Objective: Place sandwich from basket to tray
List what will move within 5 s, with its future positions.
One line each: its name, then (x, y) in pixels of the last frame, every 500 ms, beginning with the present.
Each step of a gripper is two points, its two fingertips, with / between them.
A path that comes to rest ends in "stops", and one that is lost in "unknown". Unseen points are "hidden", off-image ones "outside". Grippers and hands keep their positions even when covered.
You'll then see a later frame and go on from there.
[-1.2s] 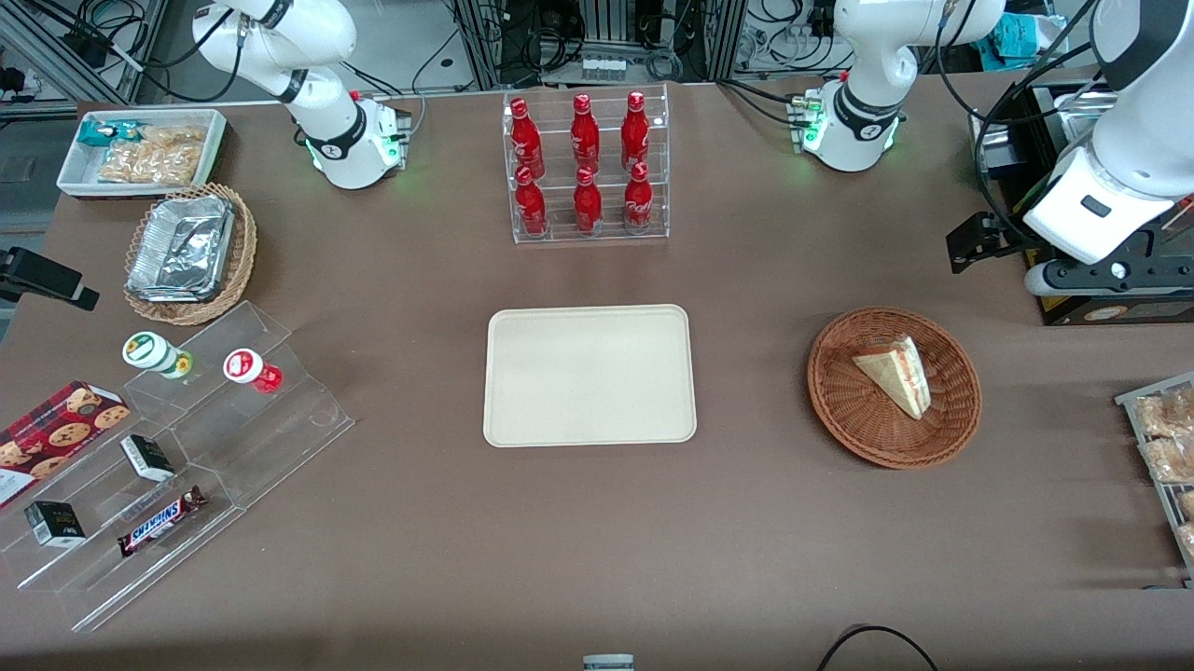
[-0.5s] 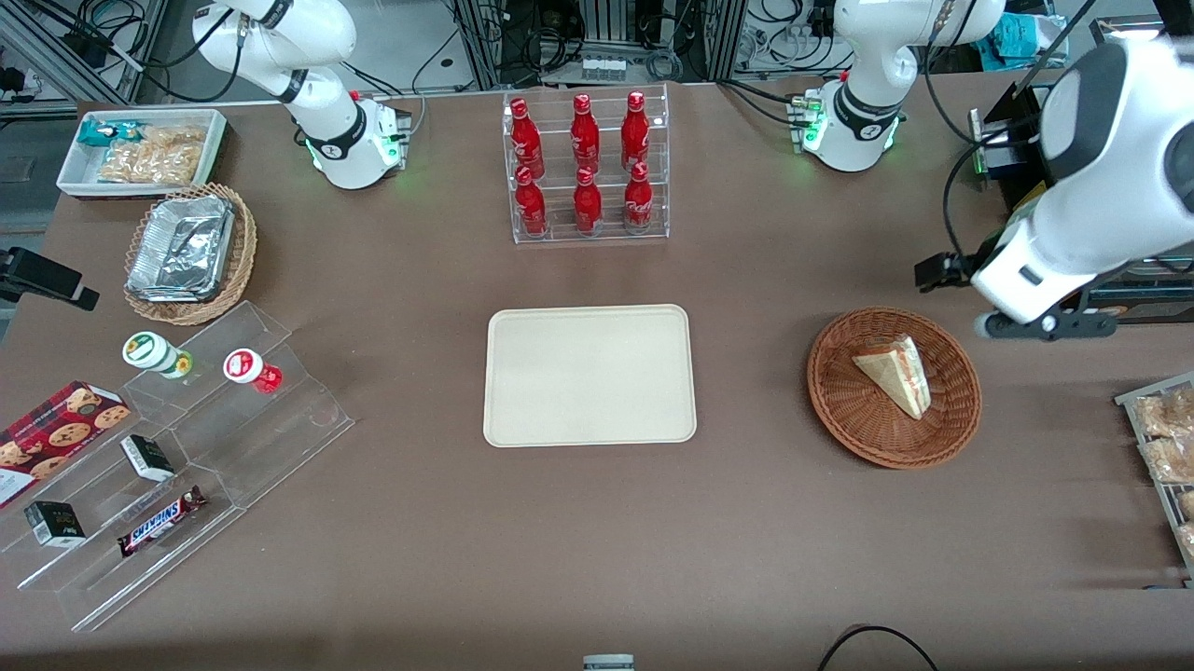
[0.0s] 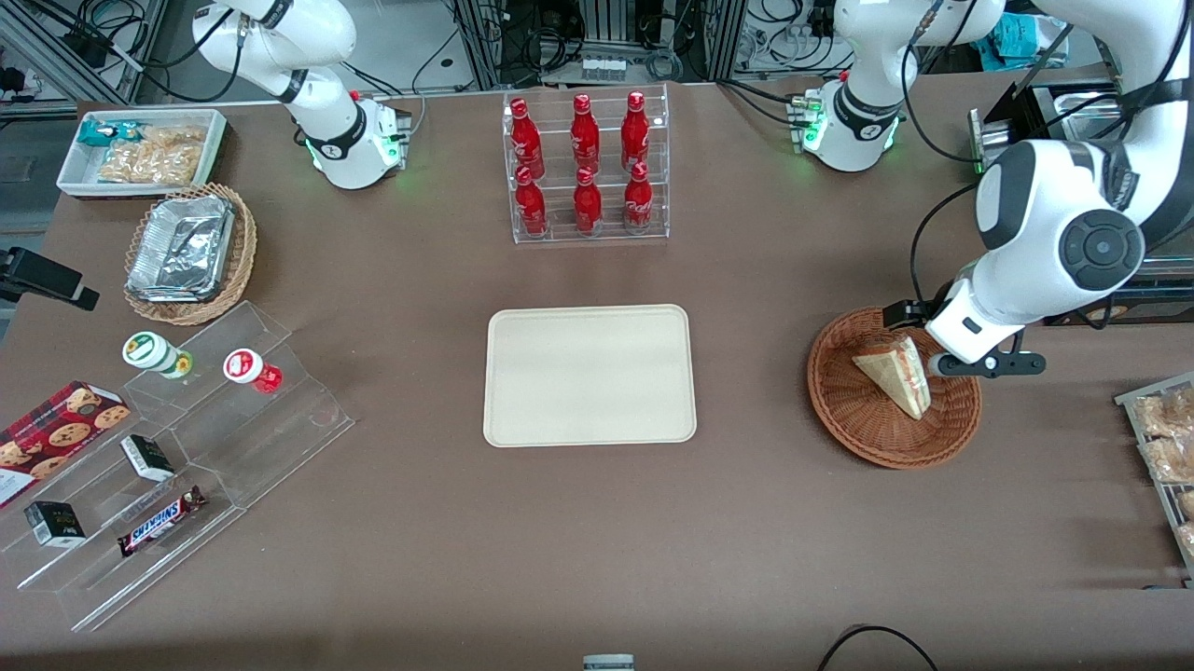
triangular sandwich: (897, 375) (897, 375) (897, 375) (897, 375) (890, 375) (850, 382) (746, 391) (649, 382) (600, 371) stops
gripper: (893, 326)/(953, 324) (889, 340)/(940, 325) (886, 368)/(916, 331) (876, 373)/(902, 335) (881, 366)/(891, 352) (852, 350)/(858, 345) (740, 361)/(747, 359) (630, 352)/(637, 350) (594, 341)/(601, 339) (583, 342)/(598, 338) (570, 340)/(618, 327)

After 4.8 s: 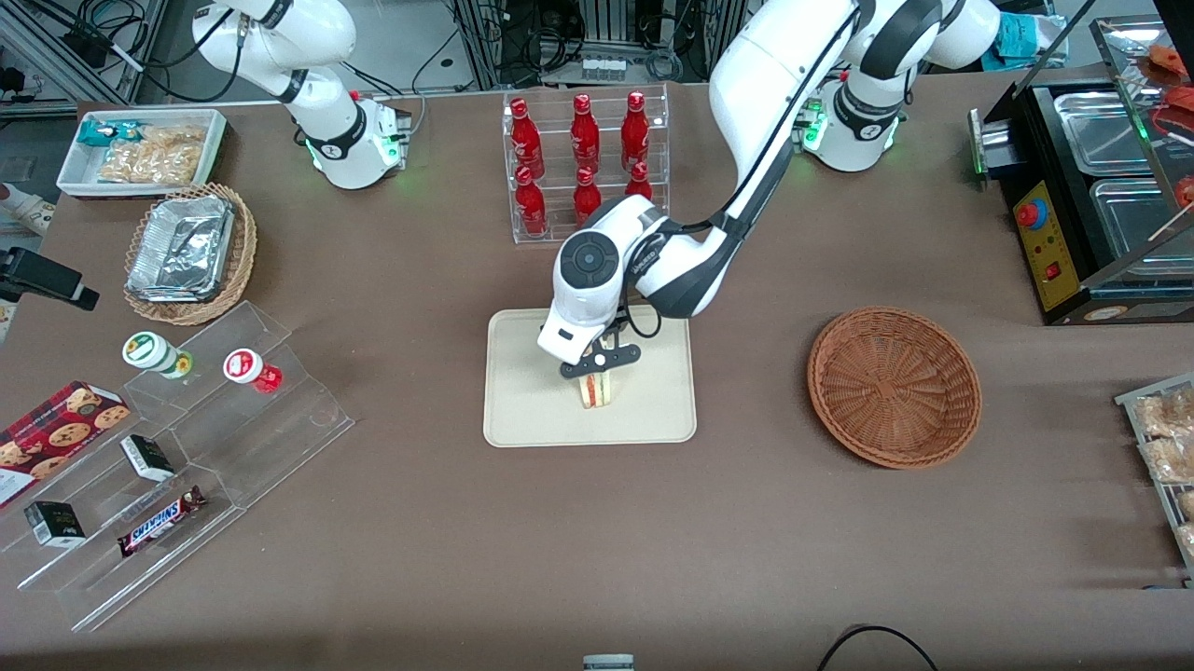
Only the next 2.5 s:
gripper: (568, 345)/(601, 336) (612, 345)/(664, 326) (715, 352)/(769, 332) (823, 315)/(883, 305) (915, 265)/(982, 269) (974, 244)/(1050, 248)

